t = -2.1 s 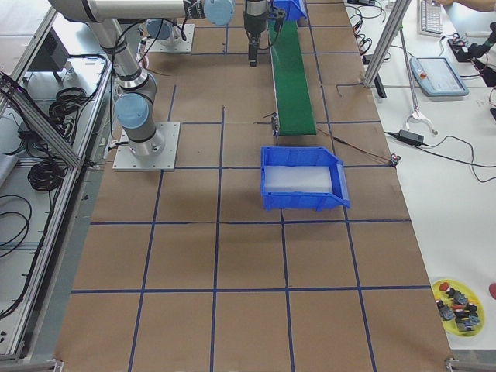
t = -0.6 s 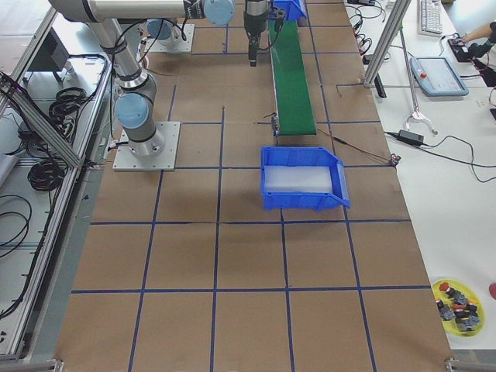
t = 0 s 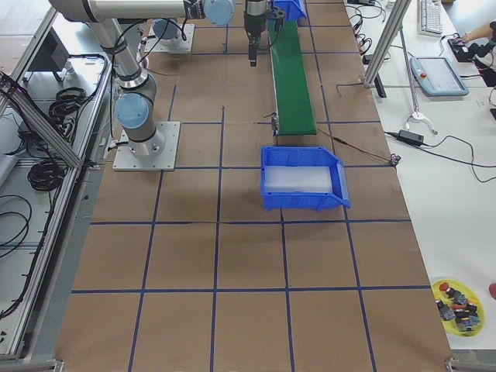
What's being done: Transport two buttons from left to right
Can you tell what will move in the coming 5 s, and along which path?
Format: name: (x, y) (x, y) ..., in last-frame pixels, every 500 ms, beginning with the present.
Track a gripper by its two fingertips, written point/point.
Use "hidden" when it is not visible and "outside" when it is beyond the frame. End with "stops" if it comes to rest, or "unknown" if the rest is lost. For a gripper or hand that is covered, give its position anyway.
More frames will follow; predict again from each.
robot's left gripper: outside outside outside outside outside outside/(260, 1) (261, 3)/(261, 10) (261, 5)/(261, 12) (260, 7)/(260, 10) outside outside

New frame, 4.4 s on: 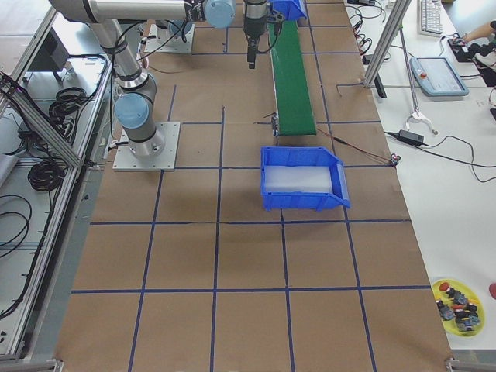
yellow-capped push button: hidden hidden hidden hidden hidden hidden (286, 33) (287, 35) (287, 38) (287, 41) (288, 43)
robot's left gripper: outside outside outside outside/(282, 3) (285, 20)/(285, 24) (286, 27)/(286, 32) (287, 23)/(287, 31) (287, 8)/(287, 18) outside/(282, 7) outside outside

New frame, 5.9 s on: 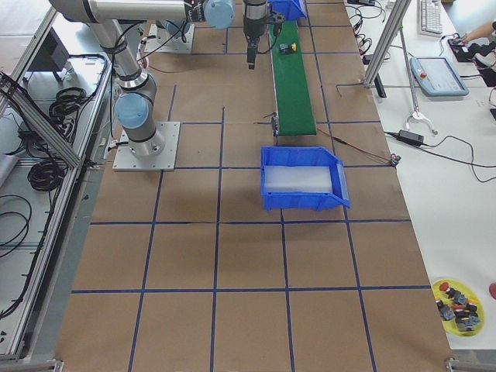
yellow-capped push button: (288, 48) (288, 51) (289, 54) (289, 57) (289, 59) (290, 63) (290, 66) (290, 69) (291, 73) (292, 76) (293, 79)
robot's left gripper: outside outside (275, 1)/(275, 9) (276, 3)/(276, 11) (276, 5)/(276, 11) (277, 4)/(277, 8) outside outside outside outside/(285, 1) (282, 7)/(283, 11)
robot's right gripper: (255, 54)/(251, 69) (255, 54)/(251, 69) (255, 54)/(251, 69) (255, 54)/(251, 69) (255, 54)/(251, 69) (255, 54)/(252, 69) (255, 54)/(251, 69) (255, 54)/(252, 69) (259, 56)/(256, 71) (279, 64)/(277, 79) (285, 68)/(284, 84)

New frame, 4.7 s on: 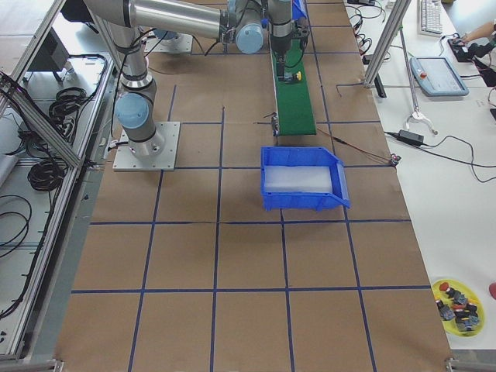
yellow-capped push button: (292, 77) (293, 80) (293, 84) (294, 87) (294, 90) (295, 94) (296, 97) (299, 96) (302, 95) (305, 102) (305, 139)
robot's left gripper: (283, 1)/(284, 5) (282, 12)/(283, 16) (282, 21)/(283, 26) (283, 20)/(283, 26) (283, 10)/(284, 20) outside/(276, 8) outside stops
robot's right gripper: (283, 66)/(281, 81) (287, 71)/(285, 87) (286, 79)/(283, 95) (292, 82)/(289, 98) (299, 84)/(297, 100) (299, 85)/(298, 101) (297, 89)/(295, 105) (295, 93)/(294, 108) (295, 96)/(295, 103) (303, 98)/(304, 106) (303, 141)/(305, 150)

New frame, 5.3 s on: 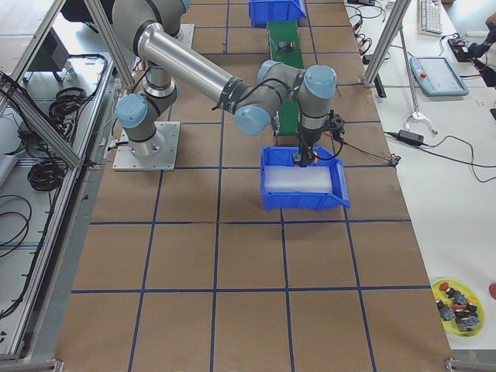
yellow-capped push button: (305, 159) (298, 170) (292, 177) (288, 180) (287, 183) stops
red-capped push button: (287, 46) (287, 49) (287, 52) (288, 55) (288, 58) (289, 60) (289, 63) hidden hidden hidden hidden
robot's right gripper: (302, 156)/(303, 166) (294, 170)/(296, 179) (288, 176)/(290, 185) (283, 178)/(285, 187) (282, 180)/(284, 189) (283, 175)/(286, 190) (287, 166)/(290, 181) (284, 145)/(288, 165) (285, 112)/(289, 130) (284, 82)/(284, 98) (279, 68)/(277, 85)

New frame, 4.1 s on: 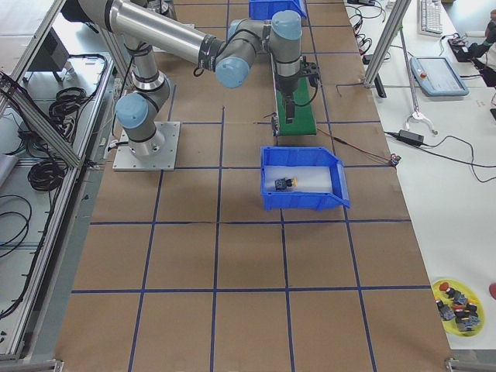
red-capped push button: hidden hidden hidden (292, 80) (293, 84) (293, 89) (294, 93) (295, 98) (295, 100) (300, 108) (310, 124)
robot's right gripper: (286, 105)/(289, 122) (283, 76)/(282, 93) (279, 68)/(277, 86) (282, 75)/(282, 92) (293, 78)/(294, 95) (292, 80)/(293, 97) (294, 82)/(295, 99) (292, 92)/(293, 108) (289, 101)/(289, 110) (292, 98)/(293, 105) (305, 107)/(306, 114)

